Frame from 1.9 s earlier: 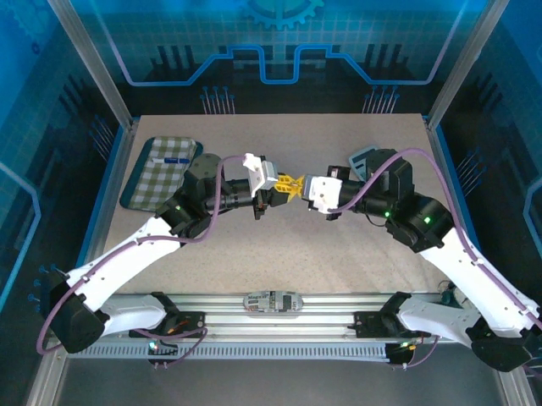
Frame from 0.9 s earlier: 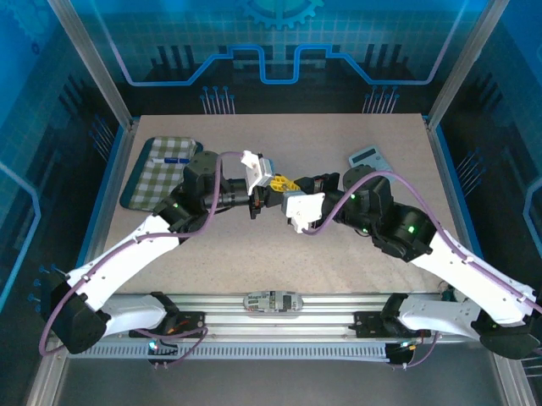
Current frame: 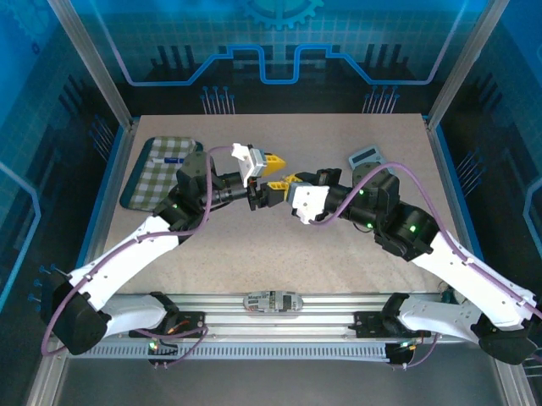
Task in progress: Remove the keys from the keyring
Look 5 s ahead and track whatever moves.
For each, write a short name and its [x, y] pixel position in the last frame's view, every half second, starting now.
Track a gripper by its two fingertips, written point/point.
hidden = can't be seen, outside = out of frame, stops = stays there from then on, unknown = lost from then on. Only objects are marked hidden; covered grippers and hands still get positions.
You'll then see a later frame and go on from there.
small silver key: hidden [283, 180] [284, 171] [290, 160] [297, 152] [294, 148] [294, 148] [295, 148] [295, 148] stops
keyring with yellow tag: [287, 191] [284, 191] [282, 181] [285, 169] [291, 162] [288, 162] [288, 162] [287, 160] [287, 159] [290, 159] [295, 158]
robot's left gripper: [286, 165]/[293, 184] [280, 163]/[290, 186] [286, 168]/[295, 193] [275, 166]/[286, 190] [269, 158]/[278, 178] [274, 152]/[279, 170] [279, 149]/[284, 168] [286, 146]/[289, 161] [288, 147]/[290, 158] [290, 150]/[291, 158] [291, 154]/[291, 154]
robot's right gripper: [286, 182]/[286, 181] [284, 183]/[284, 182] [281, 174]/[282, 173] [292, 159]/[292, 158] [299, 155]/[300, 155] [296, 152]/[296, 151] stops

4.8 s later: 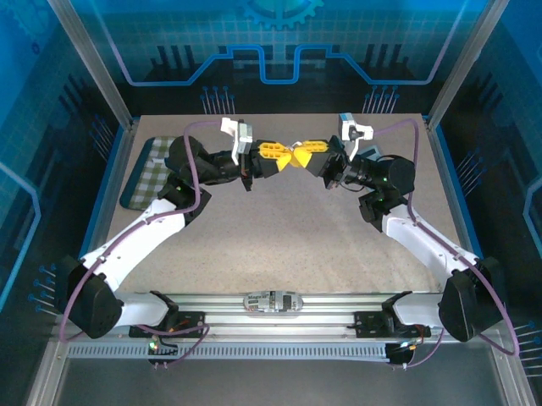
small silver key: [297, 146] [302, 145] [303, 144] [300, 154] [295, 163] [292, 169] [292, 165] [298, 144] [296, 133] [287, 138] [285, 140]
keyring with yellow tag: [294, 159] [297, 157] [299, 156] [296, 164] [293, 173] [289, 180] [288, 175] [291, 153] [287, 144] [278, 151] [277, 153]
robot's left gripper: [290, 153]/[290, 154] [295, 154]/[295, 155] [297, 154]/[297, 155] [297, 161]/[297, 161] [300, 172]/[300, 172] [298, 173]/[300, 181] [278, 160]/[289, 181] [260, 157]/[275, 182] [256, 121]/[265, 130] [268, 135]/[271, 143] [276, 140]/[276, 146]
robot's right gripper: [296, 151]/[296, 150] [300, 150]/[300, 150] [300, 150]/[300, 149] [295, 159]/[295, 159] [297, 174]/[298, 173] [294, 179]/[294, 178] [286, 171]/[286, 171] [299, 146]/[299, 145] [298, 138]/[298, 137] [288, 142]/[288, 142] [285, 143]/[285, 143]

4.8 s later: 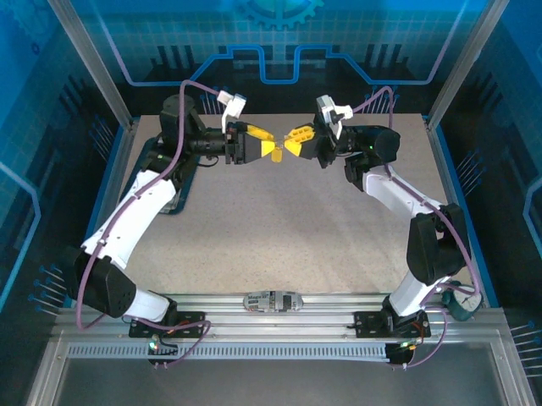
small silver key: [285, 140] [285, 140] [285, 139] [285, 138] [285, 138] [285, 138] [287, 138] [287, 139] [287, 141] [283, 148] [280, 153]
keyring with yellow tag: [277, 153] [277, 152] [277, 152] [277, 151] [277, 151] [277, 151] [279, 150] [280, 151] [279, 153] [276, 160] [273, 164]
robot's left gripper: [273, 139]/[274, 145] [277, 139]/[277, 145] [279, 142]/[279, 145] [279, 140]/[278, 143] [278, 137]/[277, 138] [278, 139]/[278, 141] [278, 138]/[278, 138] [279, 134]/[278, 136] [254, 129]/[257, 133] [260, 141]/[266, 151] [267, 148]/[270, 157]
robot's right gripper: [286, 144]/[285, 143] [285, 143]/[285, 142] [285, 142]/[285, 141] [285, 141]/[285, 141] [285, 141]/[285, 141] [285, 141]/[285, 141] [287, 141]/[287, 140] [289, 141]/[289, 141] [289, 142]/[289, 141] [283, 154]/[283, 154] [279, 159]/[279, 159]

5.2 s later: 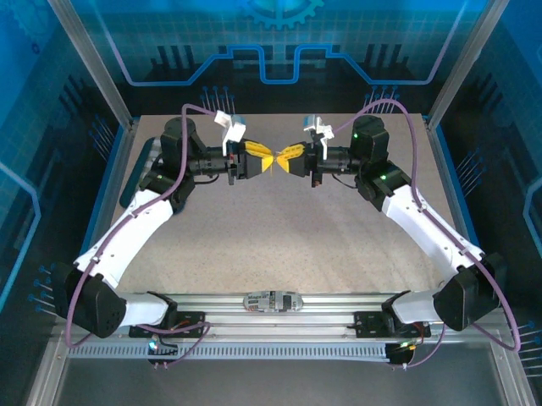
small silver key: [279, 154] [279, 154] [279, 154] [288, 162] [298, 173] [306, 181] hidden hidden [313, 203] stops
keyring with yellow tag: [272, 165] [272, 165] [272, 165] [265, 170] [257, 177] [251, 184] [250, 193] [249, 202] stops
robot's left gripper: [271, 153]/[273, 158] [272, 154]/[272, 157] [271, 153]/[271, 153] [261, 139]/[261, 139] [256, 147]/[256, 147] [247, 180]/[247, 180] [238, 198]/[245, 196] [228, 188]/[239, 185] [213, 192]/[238, 185] [165, 193]/[196, 188] [174, 199]/[203, 198]
robot's right gripper: [279, 159]/[279, 159] [278, 159]/[279, 158] [279, 158]/[279, 157] [277, 171]/[278, 170] [289, 164]/[289, 164] [308, 186]/[309, 186] [314, 193]/[314, 194] [313, 199]/[317, 199] [330, 181]/[355, 186] [369, 187]/[400, 190] [359, 192]/[390, 188]

